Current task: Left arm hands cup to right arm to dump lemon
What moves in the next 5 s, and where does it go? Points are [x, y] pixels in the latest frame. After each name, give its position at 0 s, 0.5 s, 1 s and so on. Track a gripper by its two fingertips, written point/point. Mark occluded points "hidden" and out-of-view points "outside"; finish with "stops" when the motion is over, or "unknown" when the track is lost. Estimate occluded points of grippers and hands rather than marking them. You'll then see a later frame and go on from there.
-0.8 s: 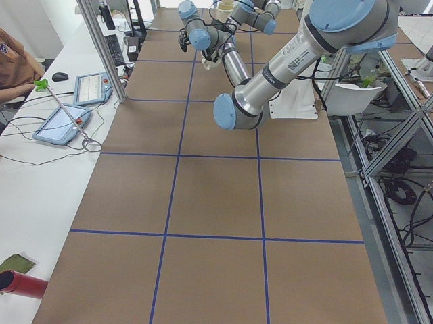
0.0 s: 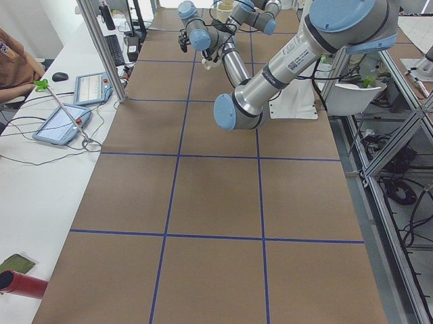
white mug: [211, 60] [211, 60] [211, 60] [210, 60] [210, 61] [208, 61] [206, 62] [197, 66] [184, 70] [173, 78] [177, 114]
robot's left gripper: [211, 61]/[210, 57] [210, 60]/[210, 58] [210, 59]/[210, 58] [210, 59]/[210, 58] [209, 59]/[209, 59] [208, 60]/[208, 60] [205, 62]/[205, 62] [198, 64]/[198, 63] [186, 67]/[186, 66] [172, 77]/[172, 76] [172, 112]/[172, 111]
robot's right gripper: [214, 62]/[206, 54] [214, 62]/[206, 53] [214, 62]/[206, 53] [215, 62]/[206, 52] [214, 61]/[205, 52] [215, 62]/[206, 53] [215, 61]/[206, 52] [215, 62]/[206, 53] [212, 60]/[204, 51] [199, 41]/[193, 33] [194, 22]/[189, 13]

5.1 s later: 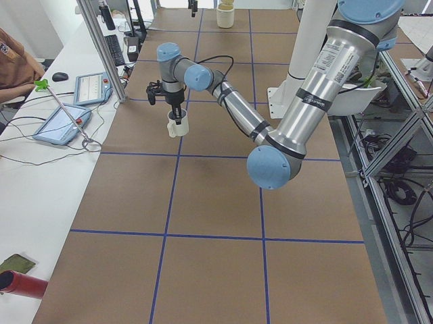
white mug: [178, 124] [190, 156] [201, 186] [203, 184] stops
robot's left gripper: [178, 124]/[178, 123] [200, 162]/[200, 161] [201, 188]/[201, 187] [205, 187]/[204, 182] [198, 193]/[197, 175] [169, 198]/[174, 177] [164, 212]/[168, 190] [162, 223]/[165, 200] [168, 232]/[171, 208] [175, 240]/[177, 216] [174, 239]/[178, 214]
robot's right gripper: [194, 17]/[191, 9] [197, 12]/[196, 5] [198, 12]/[196, 5] [197, 9]/[197, 3] [198, 9]/[197, 3] [201, 6]/outside outside [218, 0]/outside [217, 4]/outside stops

